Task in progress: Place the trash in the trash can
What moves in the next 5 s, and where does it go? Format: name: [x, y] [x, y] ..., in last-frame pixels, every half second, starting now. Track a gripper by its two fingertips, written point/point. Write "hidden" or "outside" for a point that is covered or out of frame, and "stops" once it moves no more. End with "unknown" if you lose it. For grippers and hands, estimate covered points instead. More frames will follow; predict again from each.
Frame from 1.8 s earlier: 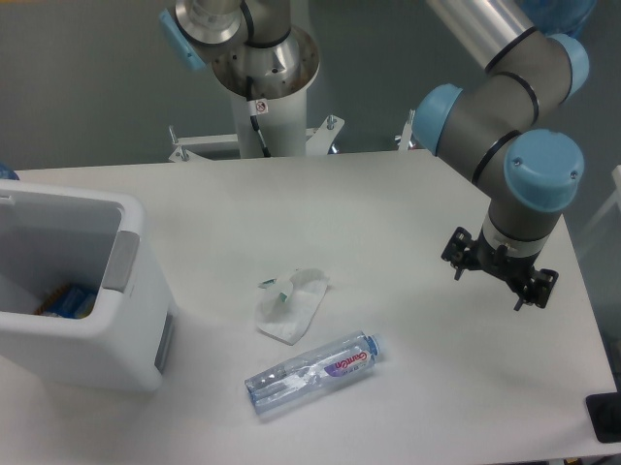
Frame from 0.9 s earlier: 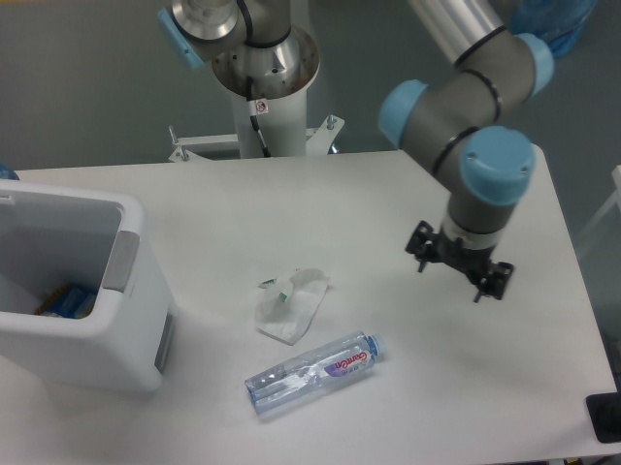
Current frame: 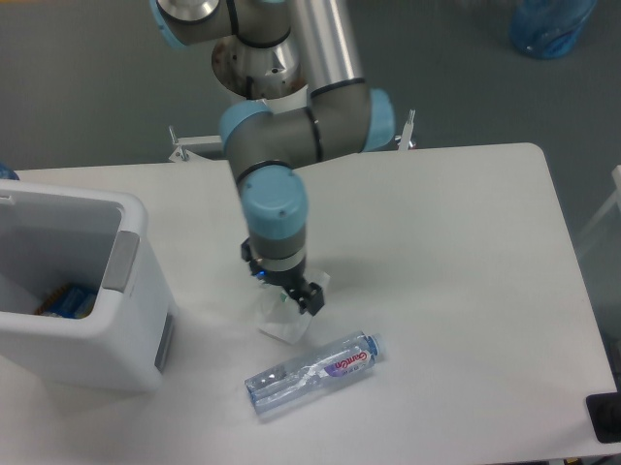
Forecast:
crumpled white plastic wrapper: [292, 305] [291, 307] [290, 308] [281, 322] [243, 331] [158, 304] [69, 272] [72, 283] [68, 292] stops
gripper: [297, 304]/[258, 272] [268, 304]/[268, 304] [268, 305]/[268, 305] [259, 316]/[259, 316] [237, 333]/[237, 333] [107, 276]/[107, 276] [44, 270]/outside [62, 279]/outside [242, 356]/[172, 325] [312, 399]/[249, 370] [303, 402]/[255, 367]

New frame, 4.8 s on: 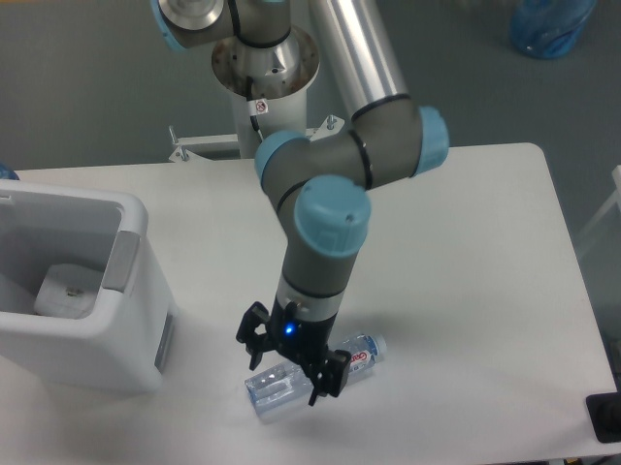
clear plastic water bottle: [313, 374] [313, 374] [313, 374] [311, 372] [308, 369] [311, 367] [318, 367] [303, 358] [242, 318] [100, 266] [36, 241]
gripper: [320, 397]/[265, 366] [295, 409]/[253, 372] [277, 416]/[241, 375] [277, 422]/[243, 382] [283, 416]/[255, 385] [279, 411]/[262, 392] [298, 416]/[276, 398] [294, 403]/[265, 385] [242, 355]/[205, 330] [76, 282]/[38, 249] outside

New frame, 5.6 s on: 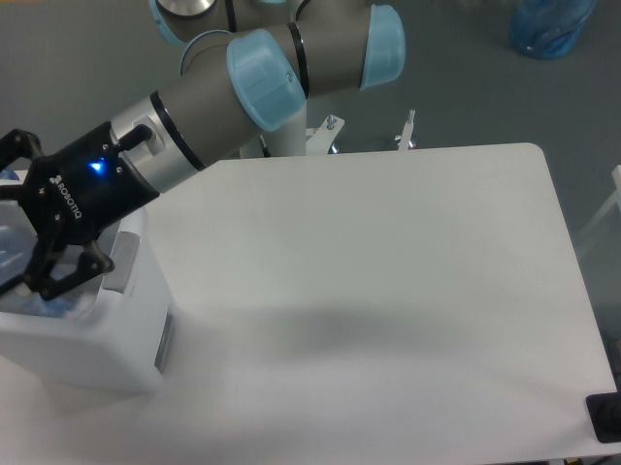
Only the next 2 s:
clear plastic water bottle: [33, 277] [55, 280] [78, 283] [90, 285] [90, 285]
gripper: outside [29, 311]/outside [256, 350]/[194, 289] [404, 375]/[335, 345] [468, 343]/[405, 318]

